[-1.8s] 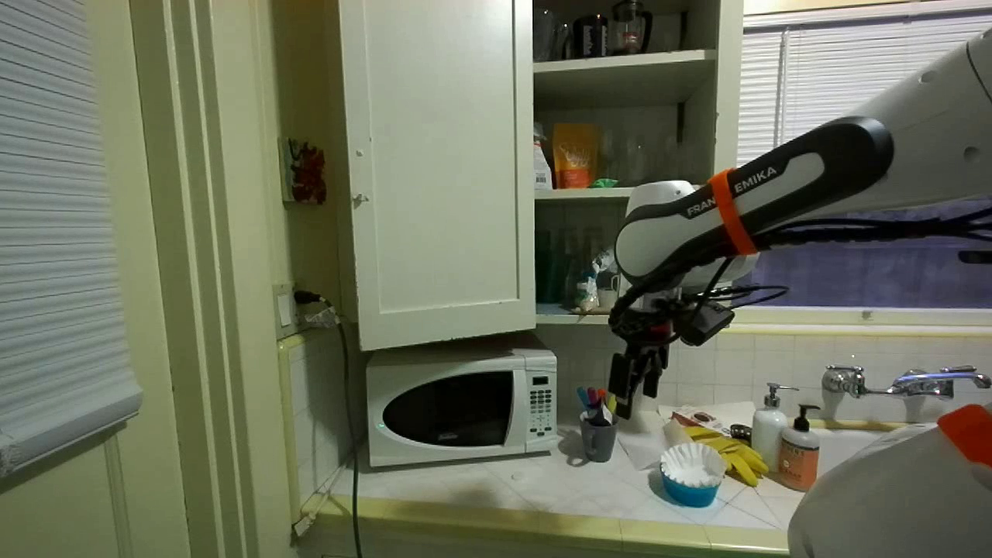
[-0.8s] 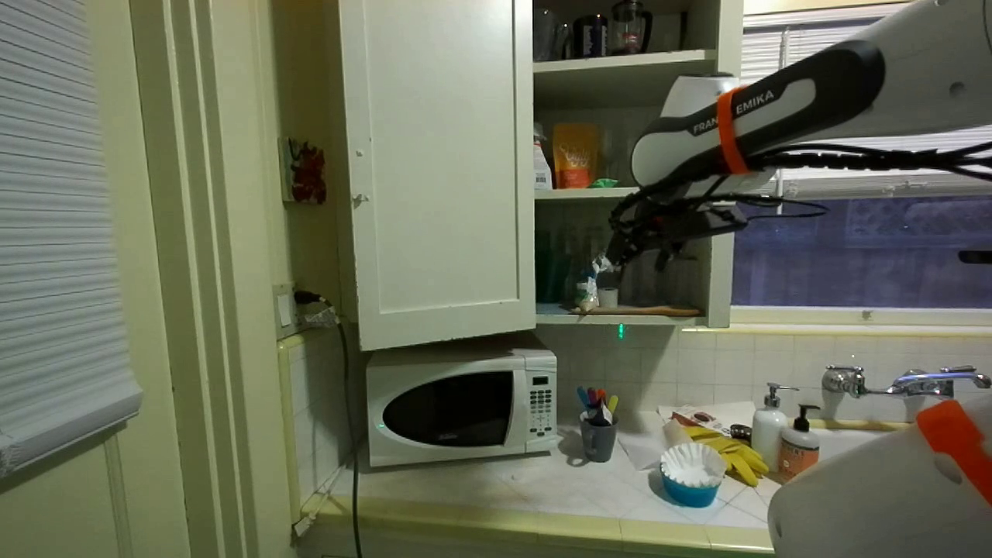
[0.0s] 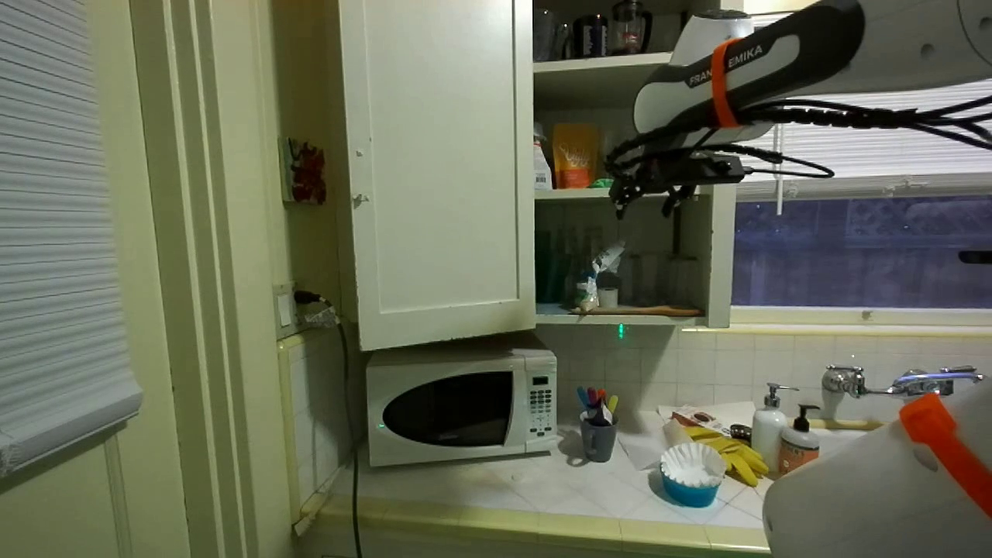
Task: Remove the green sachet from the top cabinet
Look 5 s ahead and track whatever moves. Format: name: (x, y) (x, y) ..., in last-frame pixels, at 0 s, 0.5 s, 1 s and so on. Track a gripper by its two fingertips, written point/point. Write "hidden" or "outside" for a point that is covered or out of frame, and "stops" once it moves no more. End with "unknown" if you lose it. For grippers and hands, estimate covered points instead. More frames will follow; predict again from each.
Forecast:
gripper: (664, 215)/(622, 218) (668, 173)/(626, 171) (647, 155)/(609, 157) (633, 168)/(596, 173) (621, 176)/(585, 182) (614, 183)/(586, 188) (601, 186)/(592, 188) (597, 180)/(596, 181) (604, 176)/(603, 176) stops

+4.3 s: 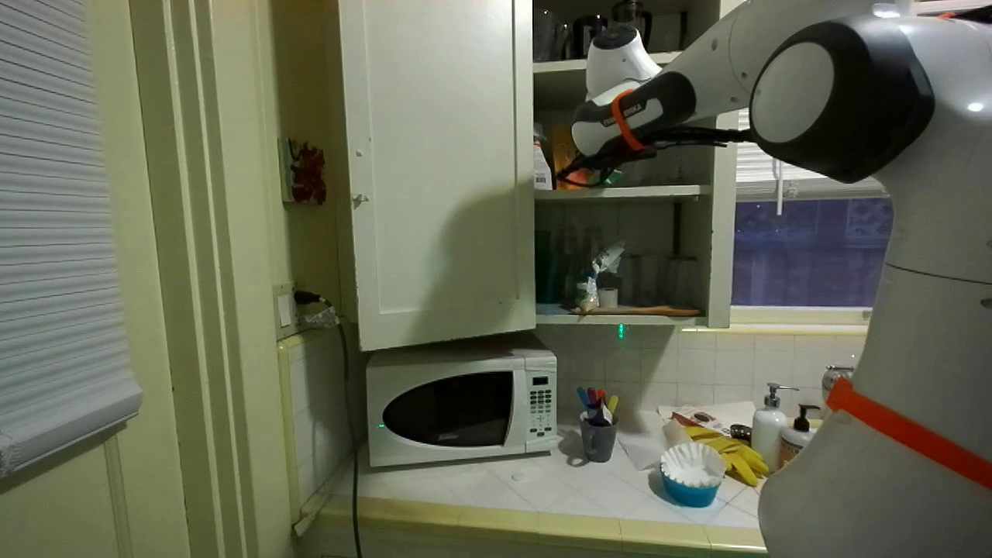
green sachet: (608, 175) (608, 173) (609, 171) (605, 170) (599, 169) (593, 196) (612, 276) (657, 351) (667, 372) (690, 427) (699, 449)
gripper: (605, 176)/(604, 177) (604, 169)/(603, 169) (604, 171)/(603, 171) (604, 171)/(603, 171) (601, 166)/(600, 167) (597, 190)/(596, 190) (616, 274)/(615, 274) (658, 345)/(656, 345) (666, 365)/(665, 365) (694, 429)/(692, 429) (697, 443)/(696, 443)

